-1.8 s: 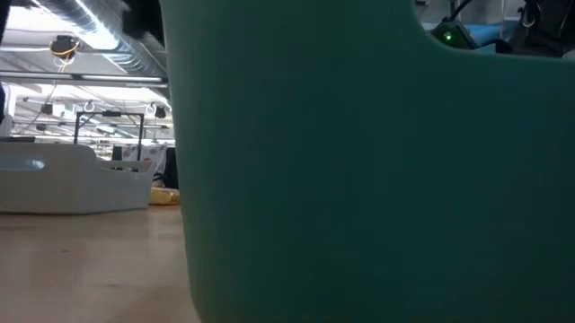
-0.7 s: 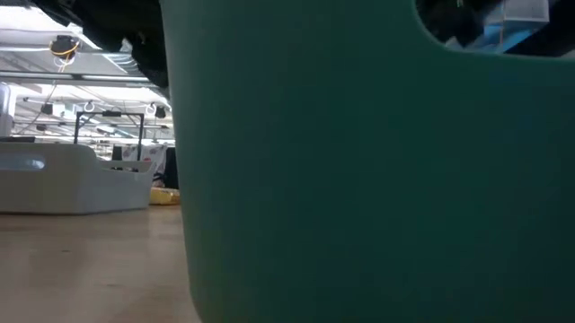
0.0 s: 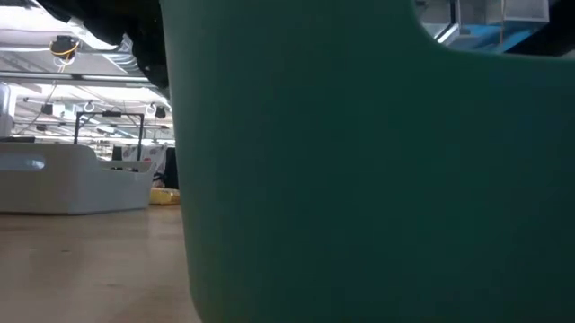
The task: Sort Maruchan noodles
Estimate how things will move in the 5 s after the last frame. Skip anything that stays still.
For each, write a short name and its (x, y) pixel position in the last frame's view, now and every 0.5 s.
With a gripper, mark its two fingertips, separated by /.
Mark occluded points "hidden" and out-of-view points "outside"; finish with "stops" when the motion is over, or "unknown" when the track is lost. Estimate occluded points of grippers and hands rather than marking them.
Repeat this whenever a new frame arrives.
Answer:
green plastic bin: (382, 161) (382, 161) (382, 161) (382, 161) (391, 162) (403, 163) stops
orange and red ramen packet: hidden (467, 11) (470, 16) (476, 25) (481, 31) hidden hidden hidden hidden hidden hidden
left gripper: (238, 117)/(220, 112) (234, 72)/(220, 58) (209, 44)/(196, 25) (198, 31)/(182, 7) (199, 30)/(180, 3) (202, 30)/(181, 2) (205, 32)/(183, 2) (214, 17)/(195, 1) outside outside (247, 22)/(234, 0)

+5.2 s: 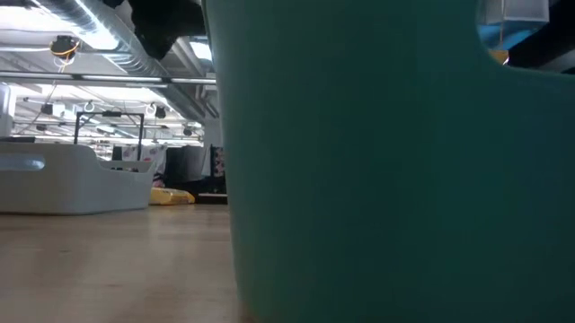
yellow ramen packet: hidden hidden hidden hidden hidden (31, 204) (31, 204) (39, 204) (48, 204) (57, 204) (65, 205)

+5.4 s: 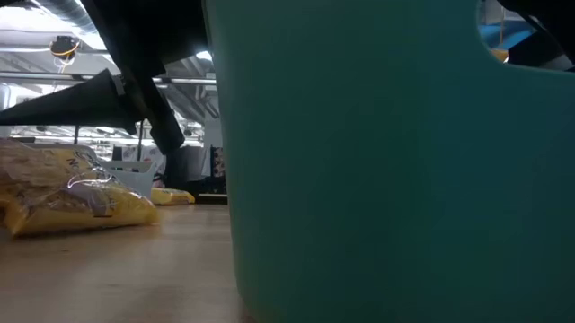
yellow ramen packet: (72, 206) (75, 204) (83, 204) (83, 204) (81, 201) (81, 201) (81, 201) (83, 201) (96, 199) (106, 199) (110, 199)
blue-edged less sodium ramen packet: hidden (8, 172) (13, 178) (13, 178) (7, 170) hidden hidden hidden (9, 197) stops
right gripper: (0, 119)/(0, 9) (41, 143)/(0, 38) (37, 118)/(0, 21) (62, 100)/(0, 36) (42, 109)/(0, 29) (31, 127)/(0, 9) (1, 105)/(0, 4) (16, 131)/(8, 27) (94, 111)/(46, 47) (144, 115)/(89, 77) (143, 125)/(81, 85)

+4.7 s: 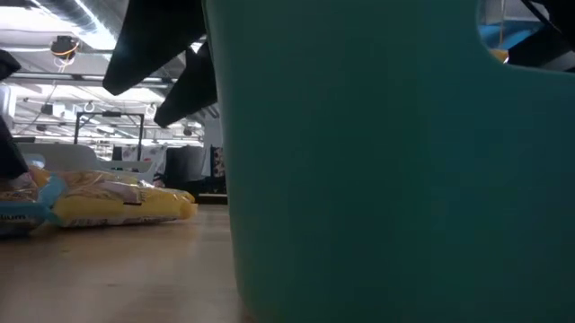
blue-edged less sodium ramen packet: (11, 200) (11, 200) (11, 200) (12, 201) (15, 202) (18, 203) (21, 199) (24, 196) (30, 183) (46, 132) (61, 81)
right gripper: (157, 123)/(108, 91) (133, 127)/(64, 81) (54, 159)/(12, 102) (18, 169)/(0, 104) (16, 167)/(0, 106) (13, 164)/(0, 108) (24, 153)/(0, 96) (35, 142)/(0, 85) (44, 133)/(0, 76) outside outside

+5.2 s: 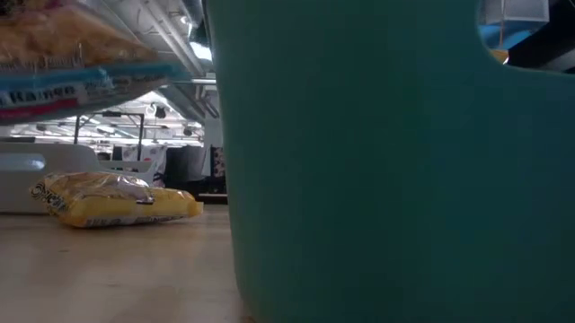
green plastic bin: (406, 163) (406, 163) (406, 163) (406, 163) (402, 164) (395, 165) stops
blue-edged less sodium ramen packet: (67, 61) hidden hidden hidden hidden hidden (505, 41) stops
left gripper: outside outside outside outside outside outside outside outside outside (187, 84)/(193, 81) (188, 159)/(197, 156)

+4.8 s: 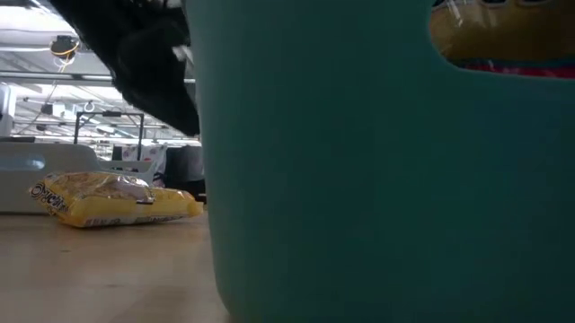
green plastic bin: (391, 166) (391, 166) (391, 166) (391, 166) (409, 163) (417, 163) stops
yellow ramen packet: (114, 200) (114, 200) (114, 200) (114, 200) (114, 200) (113, 200) (115, 201) (124, 204) stops
left gripper: (190, 135)/(198, 132) (185, 196)/(196, 193) (207, 172)/(220, 169) (208, 172)/(223, 170) (217, 177)/(230, 173) (174, 175)/(182, 171) (138, 172)/(147, 170) (146, 133)/(155, 129) (146, 111)/(155, 107) (124, 126)/(134, 122) (101, 179)/(115, 174)
right gripper: outside outside outside outside outside outside (221, 139)/(250, 137) (212, 155)/(248, 154) (209, 152)/(247, 150) (203, 142)/(244, 140) (202, 146)/(244, 144)

